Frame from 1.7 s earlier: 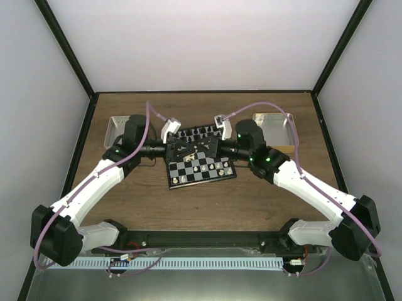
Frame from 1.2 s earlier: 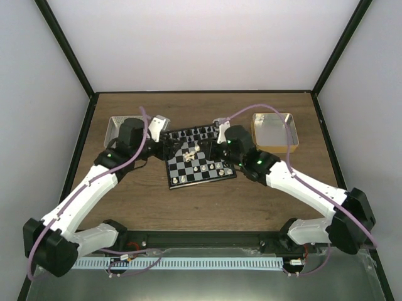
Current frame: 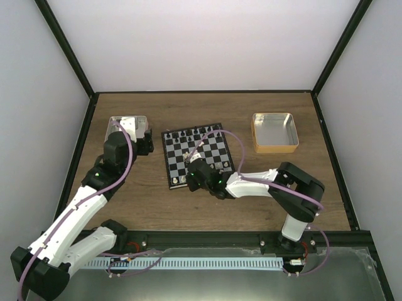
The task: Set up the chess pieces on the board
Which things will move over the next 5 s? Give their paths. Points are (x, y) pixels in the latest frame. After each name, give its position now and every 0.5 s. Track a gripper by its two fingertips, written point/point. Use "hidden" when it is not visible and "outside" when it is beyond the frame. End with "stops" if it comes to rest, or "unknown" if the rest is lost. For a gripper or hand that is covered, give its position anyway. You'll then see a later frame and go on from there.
white chess queen: (187, 159) (187, 159) (187, 159) (187, 159) (187, 159) (187, 159) (187, 160) (187, 160) (187, 160) (181, 160) (173, 161)
left gripper: (150, 130)/(148, 131) (155, 133)/(152, 134) (160, 137)/(157, 138) (165, 140)/(161, 141) (170, 144)/(166, 145) (175, 147)/(171, 148) (180, 150)/(175, 152) (184, 154)/(180, 155) (189, 157)/(184, 158) (187, 153)/(172, 157) (195, 156)/(188, 156)
right gripper: (189, 178)/(192, 179) (193, 178)/(196, 179) (198, 178)/(200, 179) (202, 177)/(205, 179) (206, 177)/(209, 179) (211, 177)/(213, 179) (215, 177)/(217, 180) (219, 176)/(221, 180) (223, 176)/(225, 180) stops

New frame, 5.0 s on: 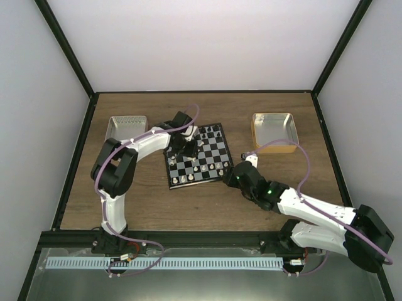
white chess pawn: hidden hidden hidden hidden hidden (207, 141) (207, 148) stops
left gripper: (195, 156)/(189, 156) (196, 156)/(190, 156) (197, 156)/(193, 157) (196, 155)/(192, 155) (199, 147)/(198, 148) (202, 142)/(203, 144) (203, 146)/(202, 148) (203, 147)/(203, 150) (203, 147)/(203, 150) (203, 148)/(203, 151) (202, 148)/(203, 153)
right gripper: (224, 176)/(225, 180) (224, 176)/(225, 180) (224, 176)/(225, 180) (224, 176)/(225, 180) (217, 160)/(220, 168) (210, 145)/(214, 156) (206, 141)/(210, 152) (206, 143)/(209, 151) stops

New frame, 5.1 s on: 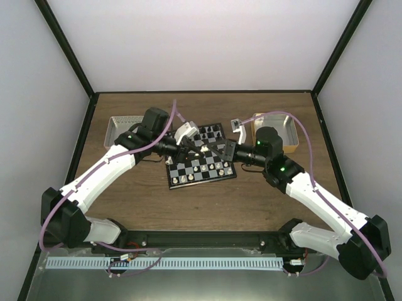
white chess king: (203, 149) (187, 143) (156, 127) (140, 123) (139, 123) (140, 123) (143, 123) (160, 128) (181, 136) (185, 137) (186, 142)
white chess pawn: (207, 148) (214, 147) hidden hidden hidden hidden hidden (189, 170) stops
left gripper: (202, 148)/(203, 154) (187, 144)/(188, 148) (157, 128)/(155, 130) (142, 125)/(140, 125) (141, 124)/(139, 125) (142, 124)/(140, 125) (145, 125)/(143, 126) (162, 129)/(160, 131) (181, 136)/(183, 141) (186, 138)/(187, 142) (187, 141)/(188, 146)
right gripper: (207, 145)/(208, 149) (216, 150)/(217, 154) (204, 166)/(206, 168) (187, 169)/(190, 169) (185, 172)/(189, 172) (185, 172)/(189, 172) (184, 171)/(190, 171) (184, 157)/(190, 159) (186, 136)/(189, 144) (184, 139)/(187, 145) (183, 138)/(186, 143)

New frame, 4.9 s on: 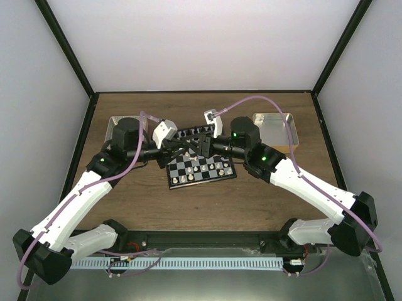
white chess king: (187, 141) (183, 142) (185, 134) (185, 132) (185, 132) (182, 134) (181, 140) hidden (206, 174) stops
left gripper: (188, 141)/(188, 145) (184, 139)/(189, 149) (183, 132)/(185, 136) (183, 131)/(184, 134) (183, 131)/(184, 134) (179, 133)/(180, 136) (184, 145)/(184, 147) (201, 162)/(198, 162) (208, 171)/(204, 171) stops
right gripper: (183, 139)/(186, 144) (185, 136)/(187, 140) (187, 129)/(189, 134) (188, 127)/(189, 132) (188, 127)/(190, 133) (201, 127)/(204, 135) (223, 132)/(224, 145) (242, 142)/(239, 155) (245, 146)/(241, 159) stops

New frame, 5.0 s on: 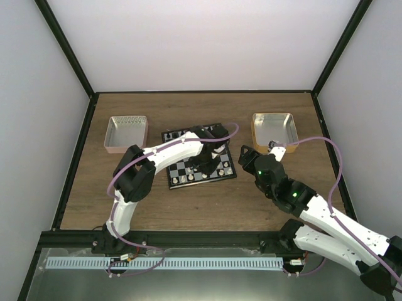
white chess queen: hidden hidden hidden hidden (168, 160) (168, 160) hidden hidden (199, 147) (201, 156) (202, 157)
left gripper: (207, 174)/(203, 173) (209, 172)/(202, 171) (210, 172)/(202, 171) (204, 168)/(197, 166) (179, 158)/(172, 157) (171, 160)/(165, 160) (171, 163)/(166, 162) (173, 160)/(170, 160) (196, 149)/(196, 152) (200, 154)/(200, 158) (201, 156)/(200, 159)
right gripper: (243, 147)/(239, 161) (242, 147)/(239, 161) (242, 147)/(239, 161) (242, 147)/(239, 161) (242, 147)/(239, 161) (242, 147)/(239, 161) (242, 147)/(239, 161) (237, 146)/(235, 160) (207, 142)/(213, 153) (200, 148)/(206, 157) (201, 151)/(205, 157)

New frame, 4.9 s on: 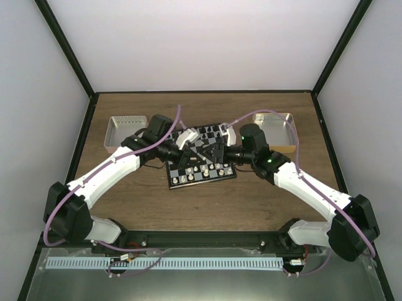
white chess queen: (202, 157) (203, 157) (208, 155) hidden hidden hidden hidden hidden hidden (197, 174) (197, 174)
left gripper: (201, 156)/(200, 159) (202, 156)/(201, 159) (197, 150)/(197, 157) (160, 129)/(155, 134) (148, 124)/(140, 132) stops
right gripper: (201, 150)/(205, 157) (203, 153)/(205, 157) (209, 150)/(210, 154) (200, 171)/(203, 173) (195, 177)/(198, 178) (194, 175)/(198, 176) (194, 175)/(198, 176) (192, 174)/(199, 175) (189, 173)/(197, 173) (190, 164)/(197, 164) (190, 164)/(198, 162)

